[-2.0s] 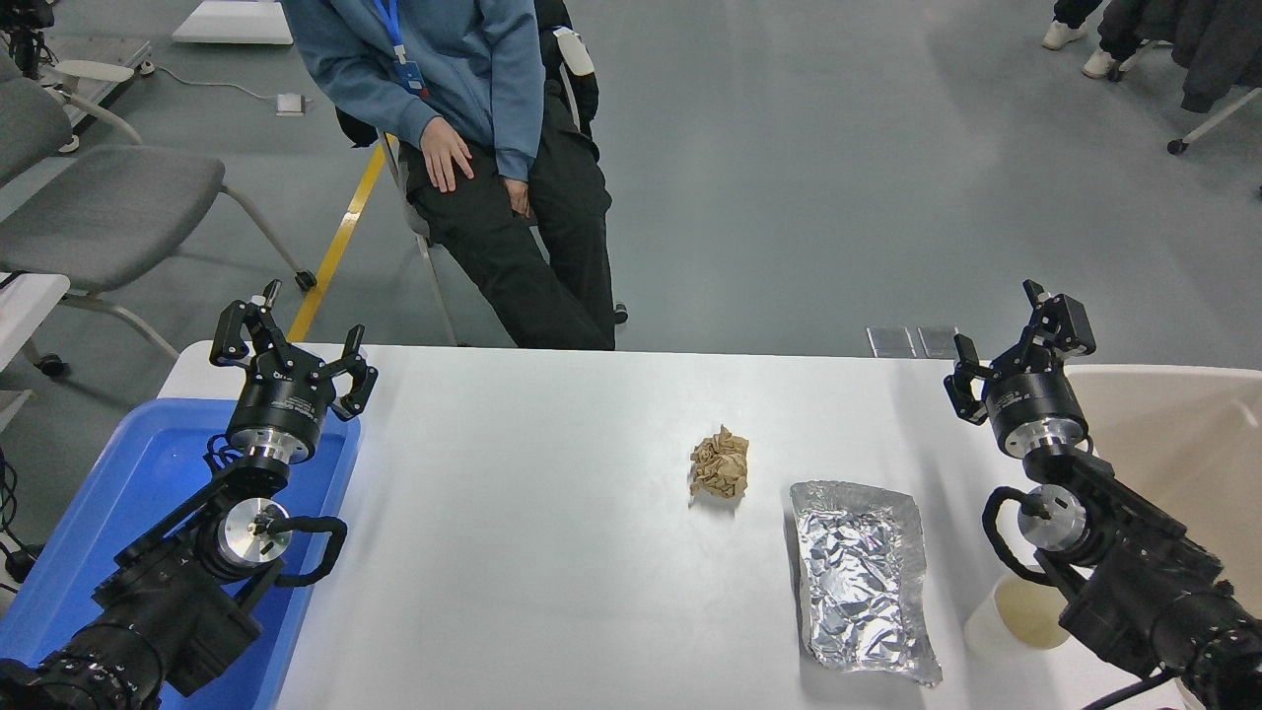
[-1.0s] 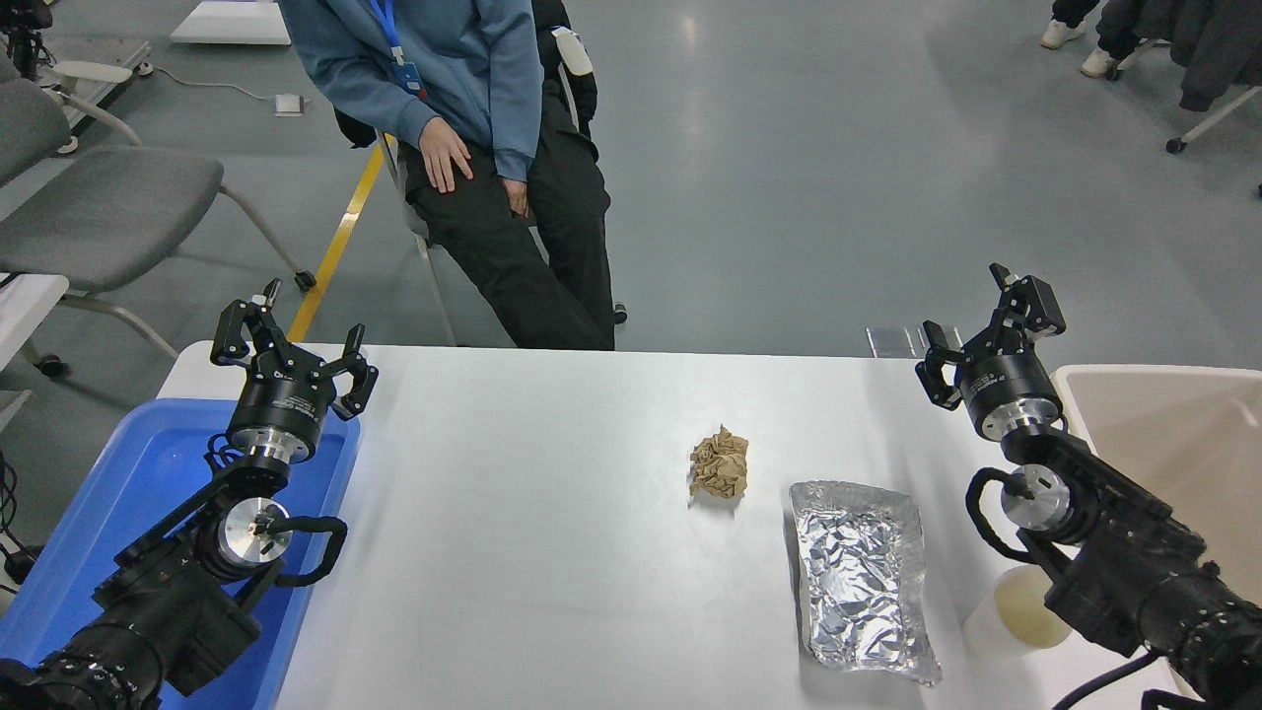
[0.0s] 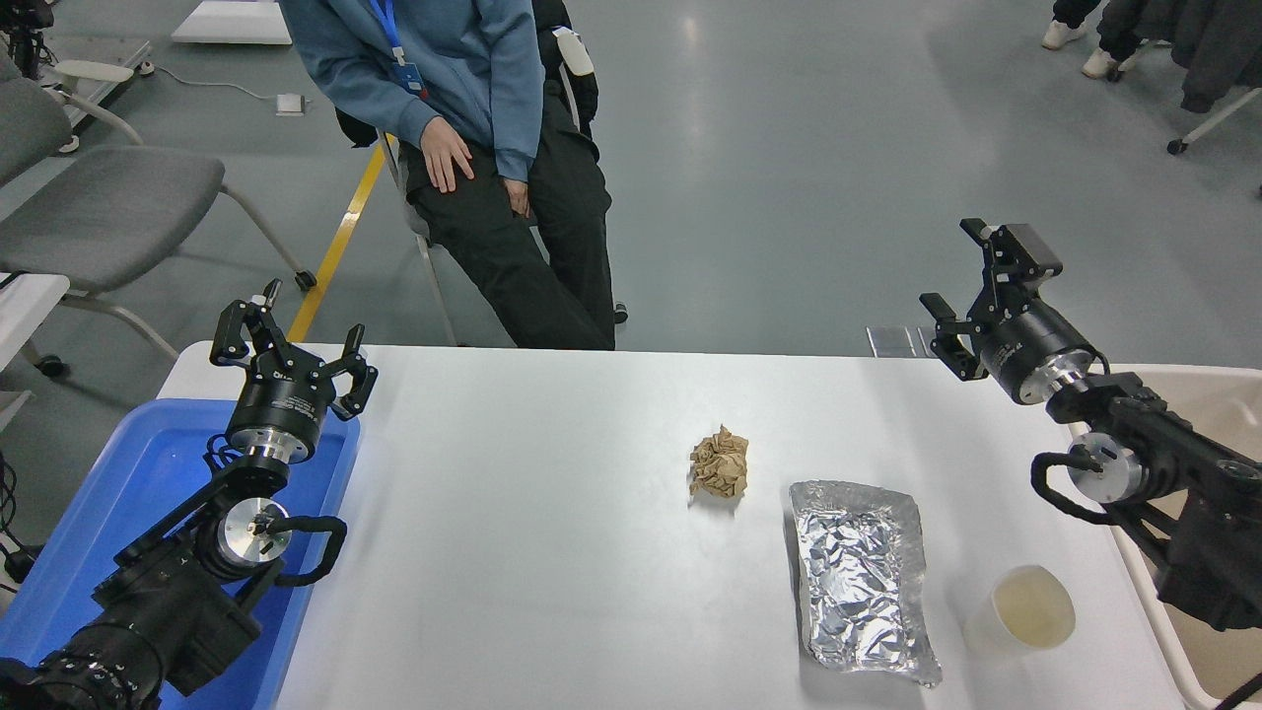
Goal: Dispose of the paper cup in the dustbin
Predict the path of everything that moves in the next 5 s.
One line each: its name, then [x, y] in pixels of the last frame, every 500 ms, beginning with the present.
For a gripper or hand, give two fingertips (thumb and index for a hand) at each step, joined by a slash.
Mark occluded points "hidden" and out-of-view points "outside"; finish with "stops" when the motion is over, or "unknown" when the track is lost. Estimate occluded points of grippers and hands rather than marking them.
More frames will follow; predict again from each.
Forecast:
white paper cup: [1019, 613] [1019, 613] [1019, 613] [1019, 613] [1019, 613] [1019, 613] [1019, 613] [1027, 596] [1031, 514] [1059, 421] [1105, 351]
right gripper: [964, 223]/[925, 298] [935, 266]/[950, 333] [949, 387]/[992, 423] [998, 503]/[1018, 510] [1041, 586]/[1061, 602] [1026, 601]/[1045, 617] [1031, 600]/[1047, 612] [1042, 579]/[1062, 590] [1049, 496]/[1069, 505] [1077, 406]/[1100, 409] [1129, 338]/[1157, 338]
right hand of person in blue: [513, 207]/[523, 217] [513, 207]/[523, 217] [513, 207]/[523, 217] [513, 207]/[523, 217] [513, 207]/[523, 217] [513, 207]/[523, 217] [513, 207]/[523, 217] [481, 136]/[481, 152] outside outside outside

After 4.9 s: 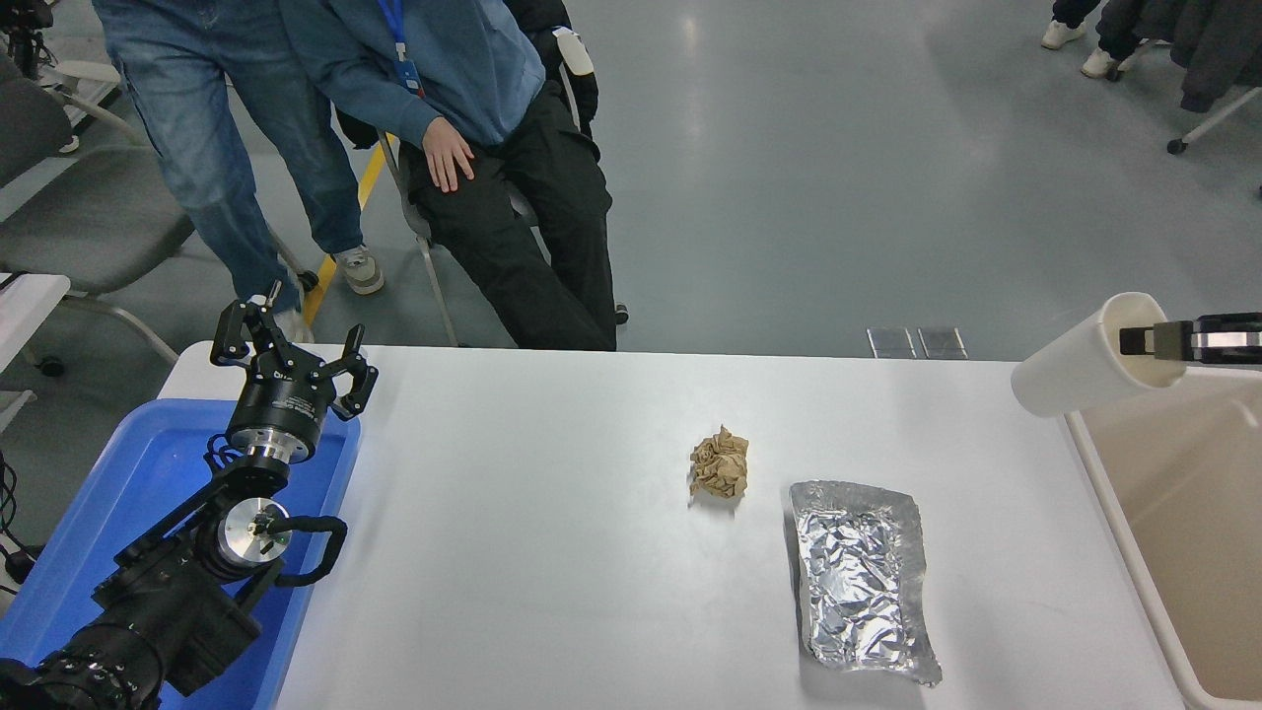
white paper cup: [1098, 355] [1143, 329] [1189, 320] [1243, 349] [1257, 403] [1260, 456] [1260, 489] [1260, 505] hidden hidden hidden
right gripper: [1122, 341]/[1150, 341] [1169, 318]/[1197, 318] [1217, 314]/[1239, 314] outside outside outside outside outside outside [1243, 467]/[1258, 497] [1196, 445]/[1203, 485]
left hand of person in white: outside outside outside [81, 96]/[90, 113] [38, 41]/[59, 62] [78, 101]/[95, 122] [193, 183]/[209, 201] [216, 199]/[230, 216] stops
right hand of person in white: outside outside [169, 188]/[172, 230] [81, 75]/[93, 120] [35, 28]/[57, 57] [77, 84]/[94, 115] [192, 172]/[222, 188] [218, 187]/[251, 201] [212, 168]/[236, 190] [198, 174]/[223, 192] [209, 180]/[235, 202]

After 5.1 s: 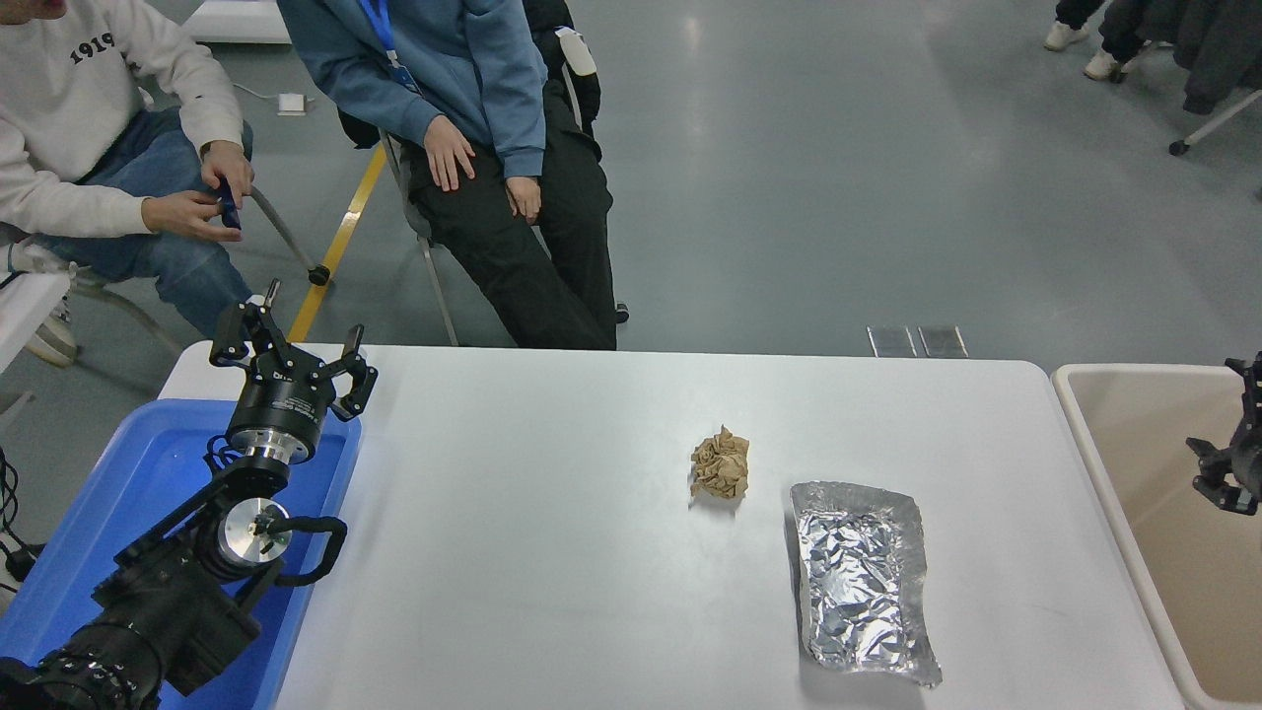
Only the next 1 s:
right gripper: [1189, 442]/[1195, 483] [1125, 280]/[1054, 347] [1049, 278]/[978, 337]
right hand of person in blue: [513, 211]/[527, 223] [513, 207]/[525, 219] [530, 74]/[542, 84]
right hand of person in white: [211, 181]/[237, 203] [211, 166]/[235, 188] [234, 171]/[264, 193]

